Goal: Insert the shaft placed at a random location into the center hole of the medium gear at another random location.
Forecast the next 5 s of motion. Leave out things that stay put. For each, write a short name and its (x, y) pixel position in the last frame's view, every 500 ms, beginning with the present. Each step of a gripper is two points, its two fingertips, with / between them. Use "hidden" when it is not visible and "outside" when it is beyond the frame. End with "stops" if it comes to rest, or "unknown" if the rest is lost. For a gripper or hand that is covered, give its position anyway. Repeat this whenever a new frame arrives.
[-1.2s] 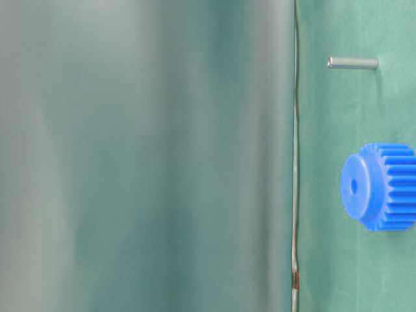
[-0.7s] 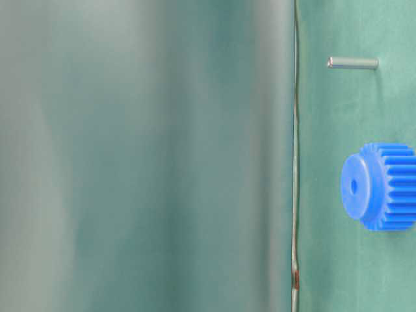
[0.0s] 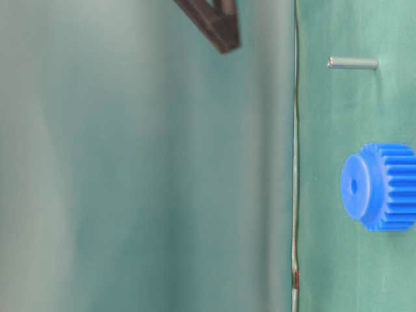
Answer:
silver metal shaft: (353, 63) (353, 63) (353, 63) (348, 64) (325, 66) (306, 69) (288, 72) (289, 144) (290, 184) (302, 188) (322, 187)
black robot gripper: (231, 48)/(230, 49) (269, 56)/(267, 55) (307, 63)/(303, 61) (333, 69)/(327, 66) (306, 71)/(303, 69) (286, 75)/(283, 72) (269, 79)/(267, 75) (267, 151)/(265, 147) (267, 191)/(266, 187) (279, 195)/(277, 190) (299, 195)/(296, 190)

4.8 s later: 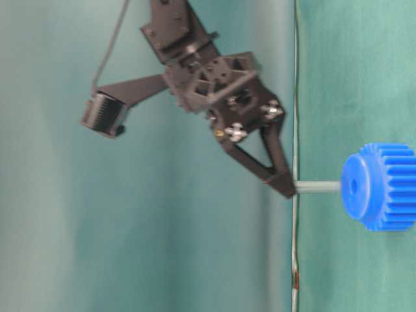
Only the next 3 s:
silver metal shaft: (315, 187) (332, 188) (352, 187) (369, 187) stops
black robot gripper: (291, 194)/(289, 189) (309, 196)/(307, 191) (329, 195)/(327, 190) (349, 194)/(346, 189) (351, 195)/(347, 189) (349, 198)/(337, 187) (312, 204)/(298, 188)

